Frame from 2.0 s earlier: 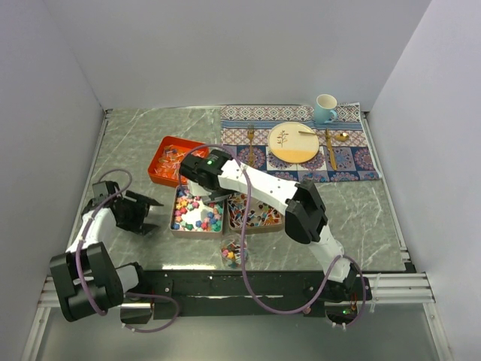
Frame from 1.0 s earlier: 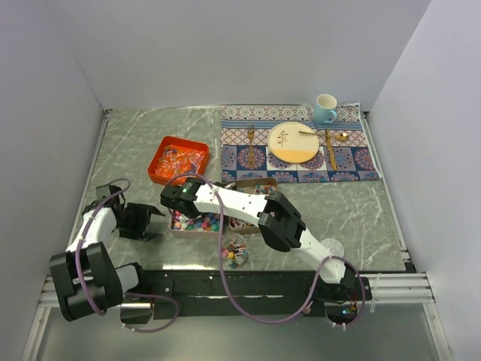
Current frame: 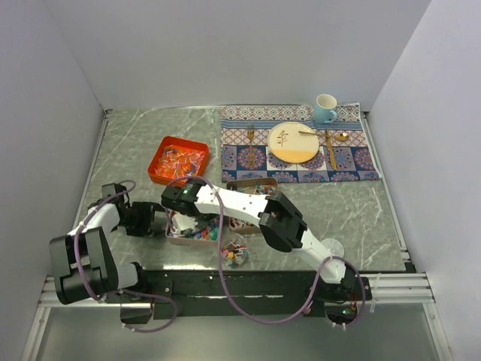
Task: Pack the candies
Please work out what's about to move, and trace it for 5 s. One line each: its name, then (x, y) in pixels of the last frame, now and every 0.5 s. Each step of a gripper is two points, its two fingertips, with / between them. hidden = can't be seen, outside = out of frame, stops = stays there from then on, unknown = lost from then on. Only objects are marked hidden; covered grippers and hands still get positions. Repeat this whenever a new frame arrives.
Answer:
metal scoop: (192, 220) (194, 217) (199, 213) (214, 207) (232, 209) (253, 225) (251, 229) (250, 229) (228, 192) (207, 169) (198, 179)
robot's left gripper: (166, 230)/(168, 213) (162, 228)/(164, 206) (150, 215)/(154, 191) (142, 211)/(146, 187) (135, 208)/(138, 184) (129, 207)/(132, 184) (133, 211)/(135, 187) (137, 208)/(138, 185) (171, 176)/(171, 161) (183, 186)/(182, 178) (183, 185)/(182, 180)
robot's right gripper: (224, 209)/(221, 204) (225, 207)/(223, 202) (225, 203)/(223, 198) (232, 201)/(231, 195) (264, 201)/(264, 195) (287, 225)/(285, 219) (281, 226)/(278, 220) (280, 222)/(276, 217) (262, 185)/(262, 179) (227, 167)/(228, 161) (228, 182)/(228, 176)

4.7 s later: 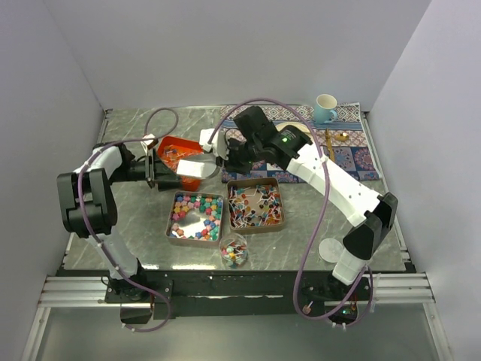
metal scoop: (201, 168) (196, 185) (194, 187) (193, 184) (192, 182) (192, 182) (192, 170) (191, 158) (192, 151) (191, 157) (191, 160)
robot's left gripper: (183, 185)/(182, 178) (184, 185)/(184, 181) (189, 183)/(189, 183) (188, 183)/(188, 183) (188, 184)/(188, 184) (188, 183)/(187, 182) (145, 153)/(145, 147) (123, 132)/(135, 121) (142, 170)/(153, 155) (147, 178)/(158, 165) (155, 182)/(160, 174)
robot's right gripper: (225, 170)/(226, 165) (223, 186)/(223, 180) (218, 183)/(218, 177) (213, 190)/(214, 174) (213, 187)/(213, 180) (214, 184)/(214, 179) (212, 157)/(213, 152) (210, 134)/(210, 129) (217, 141)/(215, 137) (212, 139)/(209, 136) (205, 138)/(202, 135)

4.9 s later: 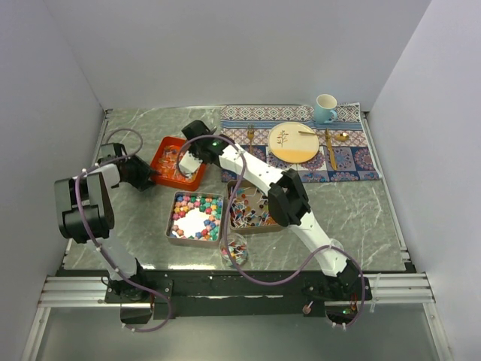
metal scoop: (191, 159) (190, 164) (188, 168) (186, 171) (183, 173) (178, 153) (201, 133) (236, 180) (251, 222) (250, 230) (254, 226)
robot's left gripper: (154, 183)/(160, 174) (156, 179)/(160, 173) (157, 180)/(160, 174) (159, 182)/(165, 170) (162, 178)/(167, 164) (152, 159)/(156, 145) (147, 153)/(149, 138) (140, 142)/(141, 128) (141, 154)/(143, 140) (139, 161)/(141, 148) (138, 162)/(141, 149)
robot's right gripper: (206, 137)/(203, 134) (198, 147)/(194, 144) (199, 157)/(196, 155) (202, 163)/(199, 161) (202, 169)/(200, 165) (200, 162)/(200, 158) (217, 134)/(217, 130) (265, 181)/(264, 176) (278, 212)/(275, 208) stops

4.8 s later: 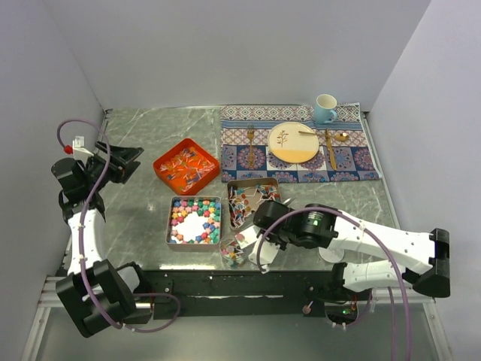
metal scoop: (251, 234) (259, 214) (266, 197) (259, 202) (251, 205) (237, 207) (236, 208) (237, 206) (234, 203) stops
tin of colourful star candies: (195, 223) (195, 223) (195, 223) (195, 223) (194, 223) (185, 223) (180, 223) stops
brown tin of lollipops: (256, 205) (256, 205) (256, 205) (256, 205) (253, 209) (241, 212) (237, 208) stops
robot's left gripper: (138, 162)/(141, 149) (140, 167)/(144, 152) (141, 176)/(147, 161) (138, 180)/(145, 165) (133, 183)/(140, 167) (130, 186)/(137, 170) (127, 187)/(134, 170) (123, 187)/(130, 171) stops
robot's right gripper: (275, 213)/(271, 210) (282, 179)/(279, 175) (292, 175)/(288, 173) (278, 176)/(275, 174) (269, 191)/(265, 189) (255, 195)/(252, 192) (257, 200)/(256, 196) (260, 198)/(259, 195) (257, 203)/(256, 186) (254, 205)/(255, 186) (263, 208)/(262, 195)

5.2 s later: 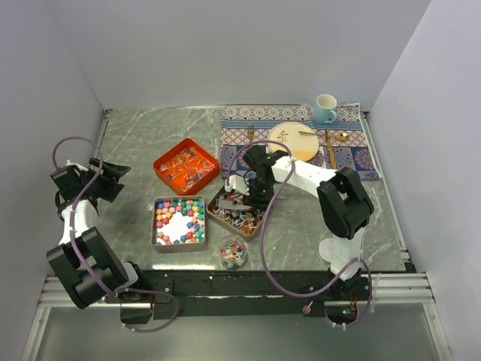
metal scoop: (236, 202) (237, 199) (238, 192) (239, 190) (244, 232) (242, 238) (242, 233) (238, 214) (193, 196) (192, 197) (209, 203)
tin of colourful star candies: (179, 223) (179, 223) (179, 223) (179, 223) (179, 223) (179, 223) (179, 223) (179, 223) (180, 223) (187, 223) (201, 223)
brown tin of lollipops: (240, 207) (240, 207) (241, 206) (241, 206) (241, 206) (241, 206) (241, 206) (241, 206) (242, 206) (246, 206) (256, 207)
robot's left gripper: (122, 184)/(128, 168) (122, 185)/(128, 168) (122, 185)/(128, 168) (121, 184)/(128, 168) (120, 182)/(127, 166) (125, 186)/(131, 169) (127, 185)/(131, 169) (136, 206)/(139, 188) (144, 217)/(144, 217) (160, 220)/(160, 220) (175, 220)/(175, 220)
robot's right gripper: (262, 210)/(261, 199) (264, 205)/(263, 201) (262, 197)/(262, 193) (262, 191)/(262, 186) (272, 226)/(270, 222) (274, 225)/(272, 220) (279, 220)/(276, 216) (272, 203)/(269, 199) (220, 188)/(218, 184) (226, 189)/(225, 184) (247, 195)/(245, 191)

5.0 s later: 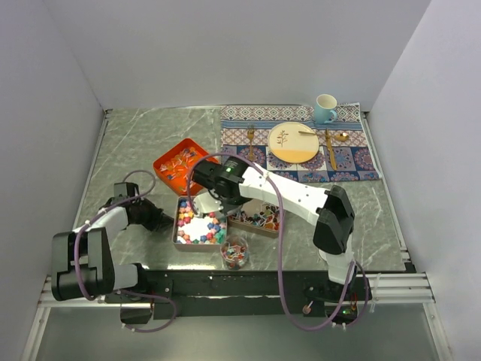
metal scoop: (209, 203) (203, 208) (199, 213) (197, 218) (194, 222) (191, 220) (197, 211) (198, 220) (194, 223) (189, 233) (187, 231)
robot's left gripper: (175, 220)/(175, 220) (177, 215)/(177, 215) (177, 214)/(177, 214) (177, 213)/(177, 213) (175, 209)/(175, 209) (158, 208)/(158, 208) (158, 240)/(159, 238) (169, 241)/(169, 241) (171, 235)/(171, 235) (171, 231)/(171, 231) (161, 221)/(161, 221)
robot's right gripper: (248, 196)/(245, 192) (238, 192)/(236, 188) (238, 189)/(236, 185) (229, 194)/(227, 190) (225, 199)/(222, 195) (214, 199)/(211, 196) (219, 184)/(215, 182) (217, 190)/(213, 188) (208, 198)/(204, 196) (209, 214)/(205, 212) (211, 217)/(208, 214)

